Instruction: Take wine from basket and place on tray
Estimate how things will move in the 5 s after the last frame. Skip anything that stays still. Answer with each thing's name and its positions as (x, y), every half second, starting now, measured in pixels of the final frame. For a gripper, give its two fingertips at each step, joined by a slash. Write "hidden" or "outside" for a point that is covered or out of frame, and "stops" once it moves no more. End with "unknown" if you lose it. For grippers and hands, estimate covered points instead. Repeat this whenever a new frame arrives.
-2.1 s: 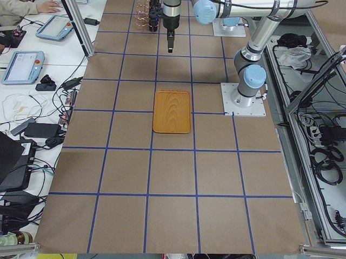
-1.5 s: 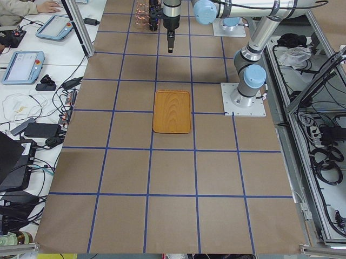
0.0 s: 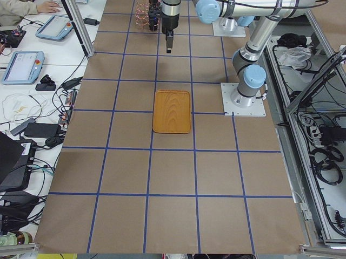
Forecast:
black robot gripper: (169, 53)/(169, 51) (169, 57)/(169, 54) (170, 60)/(170, 58) (169, 59)/(169, 56) (169, 57)/(169, 55) (168, 55)/(168, 53) (167, 43)/(167, 41) (165, 38)/(165, 35) stops

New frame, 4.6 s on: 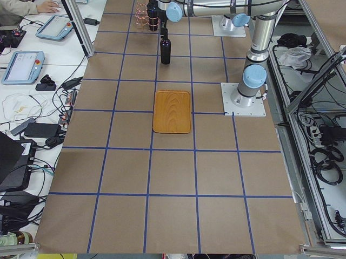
dark wine bottle: (165, 50) (165, 50) (165, 50) (166, 49) (164, 50) (163, 62) (163, 76) (163, 90) (168, 96) (171, 99) (172, 101)
black robot gripper: (163, 38)/(163, 35) (164, 36)/(164, 34) (165, 35)/(165, 33) (165, 34)/(165, 32) (162, 35)/(162, 33) (161, 47)/(161, 45) (160, 61)/(160, 59) (160, 76)/(160, 74) (163, 83)/(163, 81) (164, 89)/(164, 86) (164, 92)/(164, 89)

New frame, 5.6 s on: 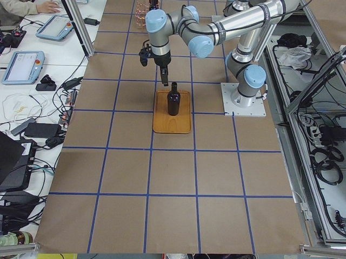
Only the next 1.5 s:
black robot gripper: (165, 86)/(165, 83) (164, 66)/(164, 63) (165, 56)/(165, 54) (166, 47)/(166, 45)

